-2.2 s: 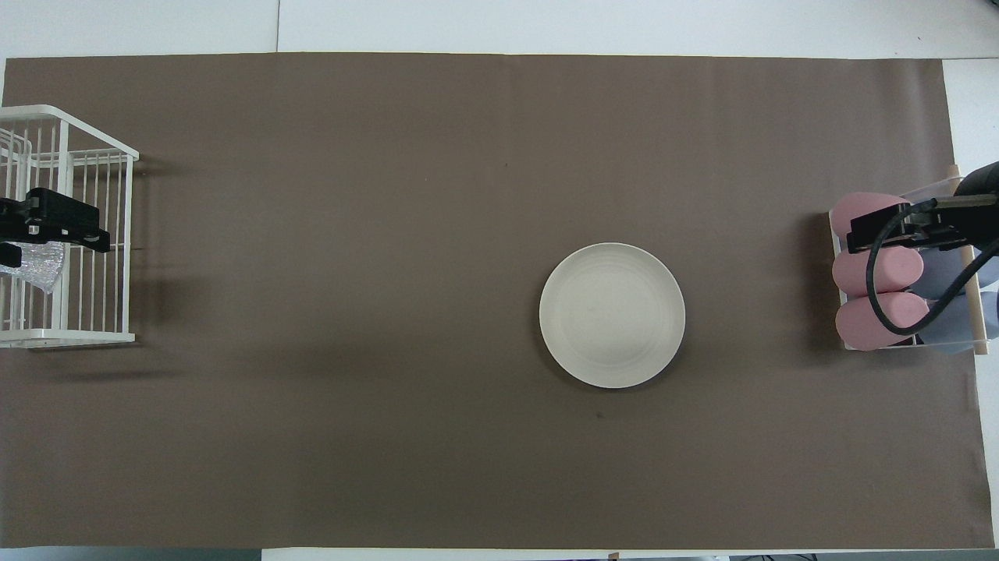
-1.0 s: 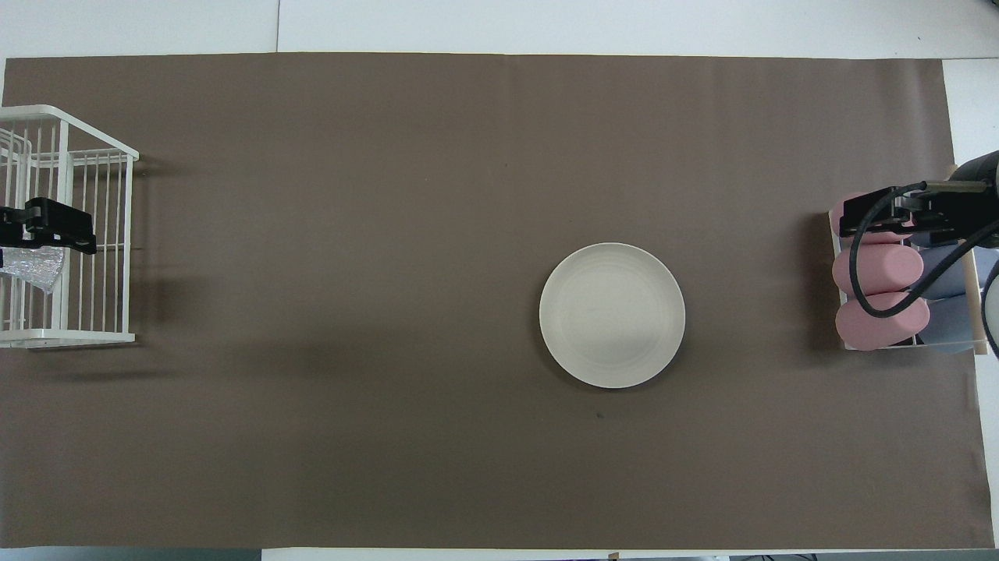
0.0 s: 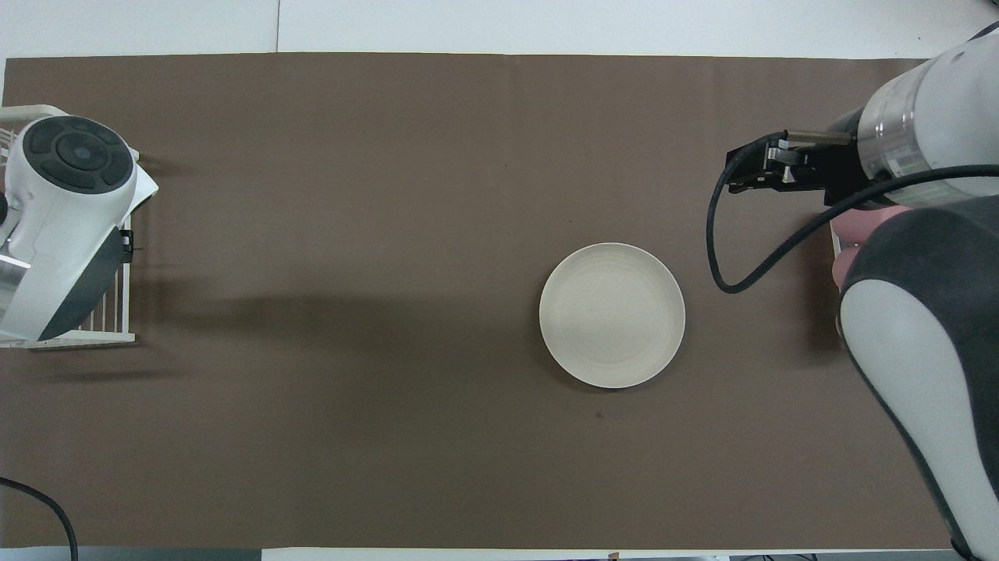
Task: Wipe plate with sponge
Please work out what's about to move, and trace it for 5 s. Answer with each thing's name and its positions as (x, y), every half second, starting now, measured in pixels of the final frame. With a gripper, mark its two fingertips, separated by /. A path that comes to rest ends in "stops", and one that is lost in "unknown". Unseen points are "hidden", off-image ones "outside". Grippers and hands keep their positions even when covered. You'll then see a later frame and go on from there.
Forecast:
silver mesh sponge: hidden hidden hidden hidden hidden (42, 257) (82, 261) (144, 272) (203, 304) (274, 344) (330, 382)
robot's left gripper: (83, 262)/outside (83, 265)/outside (72, 262)/outside (55, 261)/outside (28, 260)/(24, 260) (30, 246)/(26, 246) (59, 241)/(55, 243) (123, 262)/(122, 265) (194, 308)/(193, 310) (261, 352)/(261, 353) (301, 383)/(301, 383)
robot's right gripper: (824, 192)/(736, 182) (761, 249)/(681, 206) (716, 285)/(645, 229) (693, 301)/(631, 235) (675, 316)/(618, 246) (661, 332)/(610, 258) (633, 353)/(599, 270) (574, 374)/(556, 286) (508, 386)/(501, 296) (453, 399)/(445, 314) (412, 431)/(399, 349)

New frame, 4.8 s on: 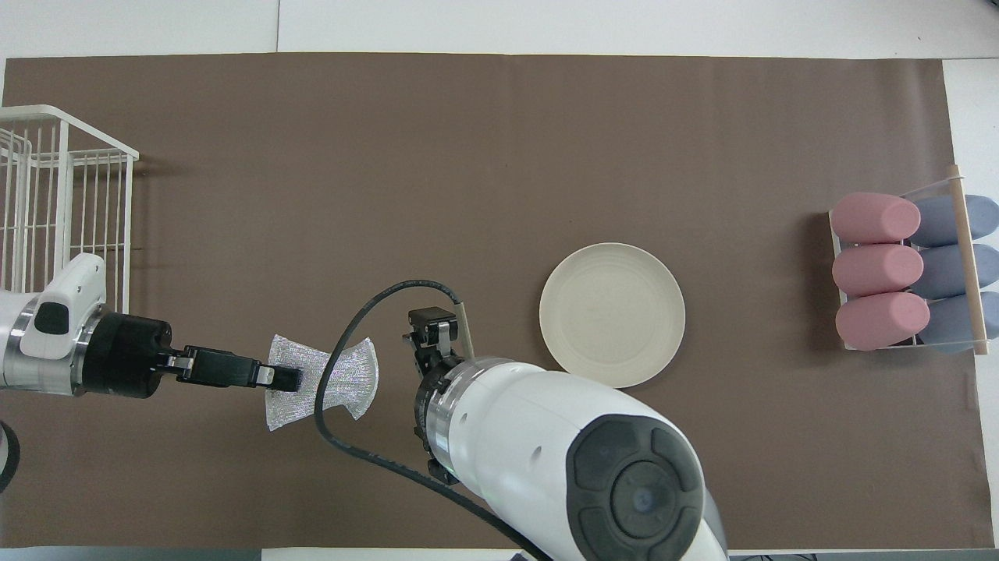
silver mesh sponge: (322, 382) (342, 382) (347, 380) (347, 384) (348, 388) (354, 394) (454, 345) (545, 325) (576, 342) (609, 336) (624, 331)
robot's left gripper: (291, 381)/(291, 381) (312, 380)/(312, 380) (320, 381)/(320, 381) (321, 384)/(321, 384) (326, 388)/(326, 388) (320, 390)/(322, 389) (290, 388)/(281, 387) (225, 365)/(201, 365) (183, 355)/(144, 356) (191, 347)/(145, 350) (191, 346)/(144, 350)
robot's right gripper: (432, 419)/(421, 336) (401, 442)/(386, 362) (387, 437)/(372, 359) (376, 420)/(365, 371) (370, 394)/(369, 387) (372, 395)/(370, 389) (461, 347)/(459, 342) (567, 313)/(565, 309) (591, 334)/(589, 330) (625, 325)/(623, 322) (638, 320)/(635, 317)

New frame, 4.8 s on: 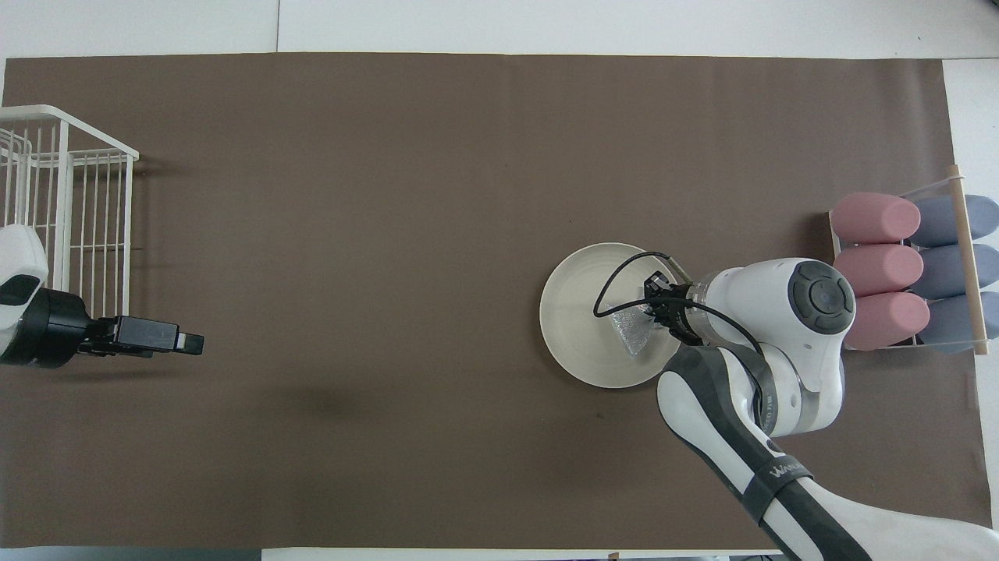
silver mesh sponge: (638, 326) (603, 340) (610, 332) (592, 337) (572, 341) (551, 335) (499, 335) (422, 335) (412, 321) stops
robot's left gripper: (191, 347)/(144, 350) (191, 344)/(143, 349) (193, 342)/(145, 350) (193, 342)/(145, 350) (193, 341)/(145, 349) (192, 339)/(144, 347) (214, 320)/(178, 338) (238, 314)/(225, 339) (328, 329)/(317, 342) (395, 320)/(376, 332) (406, 325)/(397, 332)
robot's right gripper: (650, 315)/(648, 312) (590, 339)/(588, 336) (624, 320)/(622, 317) (633, 316)/(631, 313) (580, 339)/(577, 336) (562, 321)/(559, 317) (519, 343)/(517, 337) (442, 332)/(441, 326) stops

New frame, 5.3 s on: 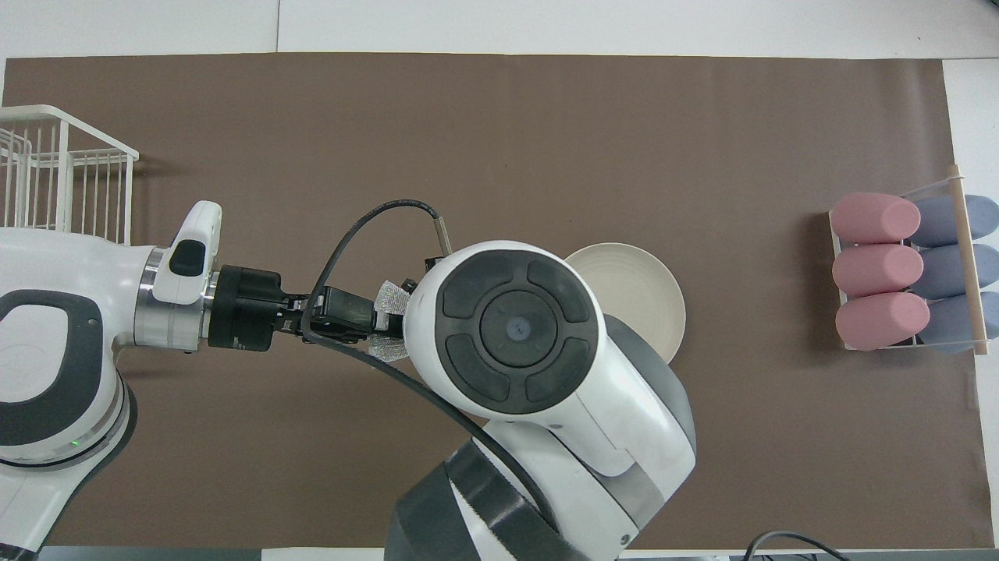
silver mesh sponge: (412, 321) (412, 324) (395, 333) (277, 330) (209, 321) (87, 324) hidden hidden hidden hidden hidden
robot's left gripper: (404, 328)/(402, 329) (400, 326)/(399, 327) (364, 336)/(361, 337) (267, 329)/(264, 330) (168, 312)/(163, 313) (70, 311)/(64, 311) outside outside (25, 247)/(19, 246) stops
robot's right gripper: (441, 330)/(440, 324) (474, 344)/(460, 288) (700, 305)/(637, 245) (841, 268)/(761, 236) (880, 263)/(800, 253) (940, 257)/(859, 250) (962, 255)/(881, 252) (967, 236)/(886, 233) (980, 235)/(887, 236) (963, 240)/(876, 238) (964, 241)/(877, 239)

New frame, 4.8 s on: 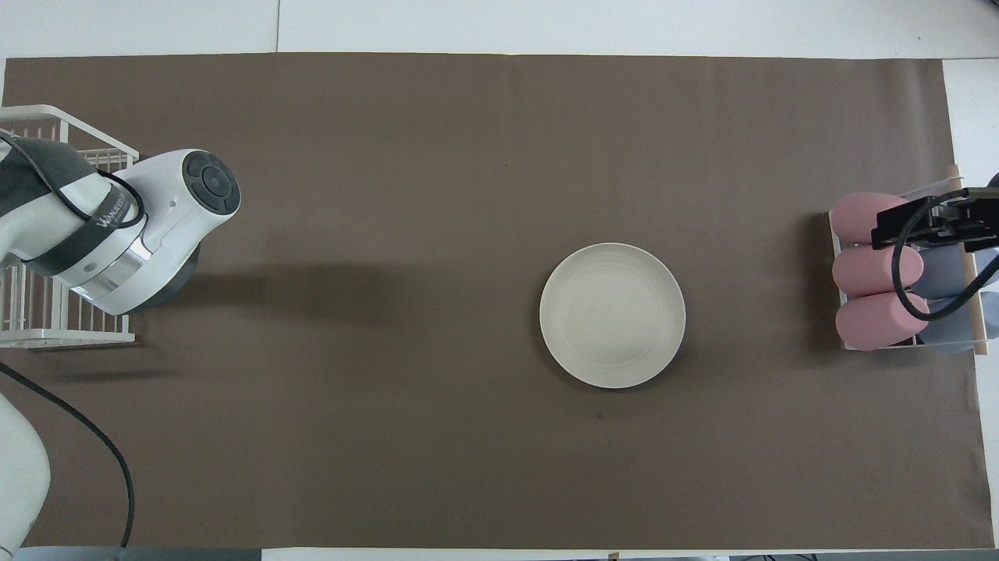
robot's left gripper: (27, 246)/(21, 245) (28, 238)/(23, 238) (37, 237)/(24, 235) (73, 239)/outside (83, 239)/outside (76, 238)/outside (48, 275)/outside (107, 283)/(26, 314) (108, 251)/(23, 280) (116, 264)/(30, 283) (114, 253)/(30, 263)

